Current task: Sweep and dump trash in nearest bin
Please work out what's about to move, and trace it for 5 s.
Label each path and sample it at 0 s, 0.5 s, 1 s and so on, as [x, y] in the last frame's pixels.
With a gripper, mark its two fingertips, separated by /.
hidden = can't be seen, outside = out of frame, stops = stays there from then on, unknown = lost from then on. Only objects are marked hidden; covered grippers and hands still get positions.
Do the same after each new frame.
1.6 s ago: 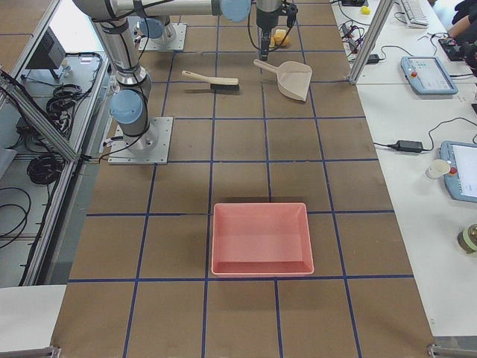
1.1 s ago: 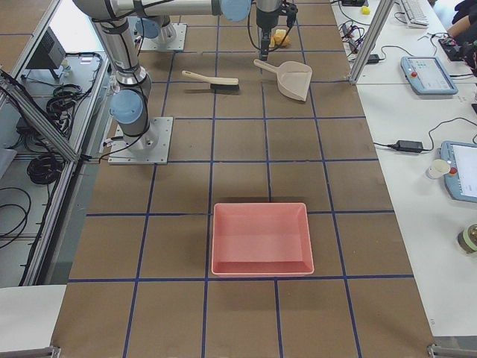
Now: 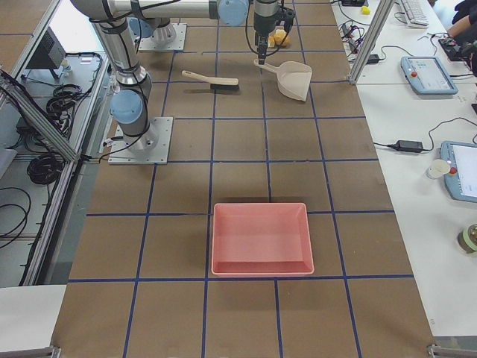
beige dustpan: [291, 78] [291, 78] [291, 78] [291, 78] [291, 78] [293, 79] [296, 65] [299, 46] [296, 32] [288, 23] [280, 16]
robot's left gripper: [264, 46]/[259, 56] [264, 58]/[258, 68] [263, 63]/[257, 72] [263, 65]/[258, 73] [262, 66]/[258, 73] [263, 67]/[261, 71] [270, 56]/[268, 59] [272, 33]/[270, 36] [270, 15]/[267, 18] [268, 2]/[264, 5] outside
robot's right gripper: [263, 49]/[262, 64] [265, 54]/[264, 70] [265, 54]/[263, 69] [264, 53]/[263, 69] [264, 54]/[262, 70] [264, 54]/[262, 70] [263, 52]/[262, 68] [258, 48]/[257, 64] [249, 45]/[247, 60] [240, 45]/[237, 59] [230, 51]/[226, 64]

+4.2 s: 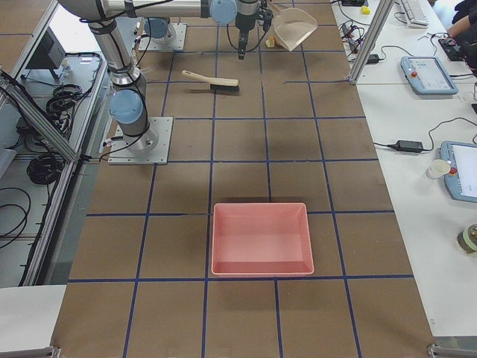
beige dustpan: [293, 26] [284, 20] [275, 13] [269, 8] [269, 9] [269, 10] [272, 14] [272, 17] [273, 19] stops
robot's left gripper: [269, 9]/[265, 11] outside/[262, 0] outside outside outside outside outside outside [271, 0]/[266, 0] stops
robot's right gripper: [244, 44]/[242, 59] [235, 47]/[233, 61] [224, 53]/[220, 66] [211, 59]/[205, 71] [201, 63]/[195, 75] [200, 63]/[193, 75] [202, 65]/[195, 77] [203, 67]/[196, 79] [201, 70]/[194, 82] stops

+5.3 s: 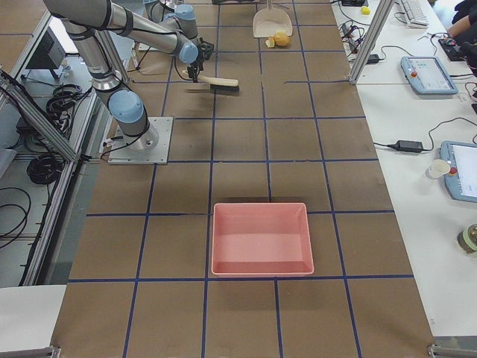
beige brush with black bristles: [215, 81] [215, 81] [215, 81] [217, 79] [221, 75] [225, 70] [237, 62] [255, 50] [265, 46] [269, 45] [273, 44]
robot's right gripper: [201, 71]/[196, 83] [202, 72]/[197, 83] [201, 73]/[196, 83] [199, 76]/[195, 84] [199, 77]/[198, 81] [208, 66]/[207, 70] [220, 56]/[220, 59] [237, 49]/[238, 52] [254, 43]/[255, 46] [260, 43]/[261, 45] [258, 44]/[260, 47]

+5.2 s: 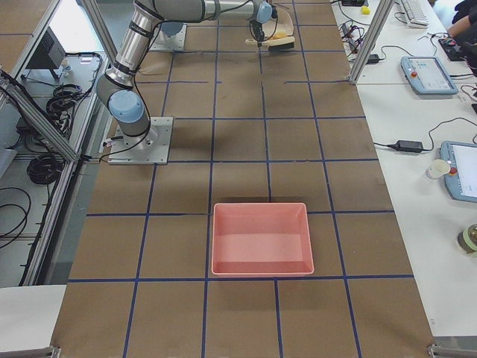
beige brush with black bristles: [274, 43] [272, 35] [269, 27] [270, 24] [273, 24] [276, 25] [275, 30] [268, 31] [262, 31] [261, 24] [261, 17]
round orange food piece: [280, 37] hidden hidden hidden hidden [270, 27] stops
golden bread piece: [280, 33] hidden hidden hidden hidden [277, 23] stops
robot's right gripper: [257, 44]/[259, 46] [254, 40]/[255, 43] [253, 28]/[254, 31] [250, 19]/[251, 23] [250, 18]/[250, 21] [255, 20]/[256, 23] [259, 31]/[259, 34] [249, 32]/[250, 36] [244, 29]/[245, 33] [243, 19]/[243, 23] [242, 13]/[241, 17]

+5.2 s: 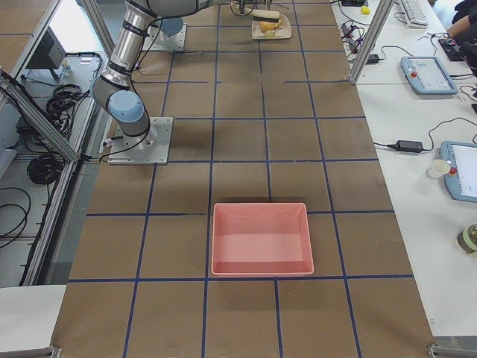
beige dustpan: [271, 25] [272, 23] [273, 22] [267, 12] [260, 3] hidden hidden hidden hidden hidden hidden
beige brush with black bristles: [261, 14] [266, 24] [270, 33] [259, 42] [247, 50] [237, 59] [232, 63] [231, 67] stops
robot's left gripper: [270, 7]/[265, 7] [270, 9]/[265, 9] [269, 7]/[264, 8] [266, 1]/[261, 2] outside outside outside outside outside outside outside
robot's right gripper: [243, 11]/[242, 14] [251, 18]/[251, 22] [252, 32]/[252, 36] [244, 38]/[243, 41] [227, 45]/[227, 48] [219, 53]/[219, 56] [212, 59]/[212, 63] [212, 62]/[212, 65] stops

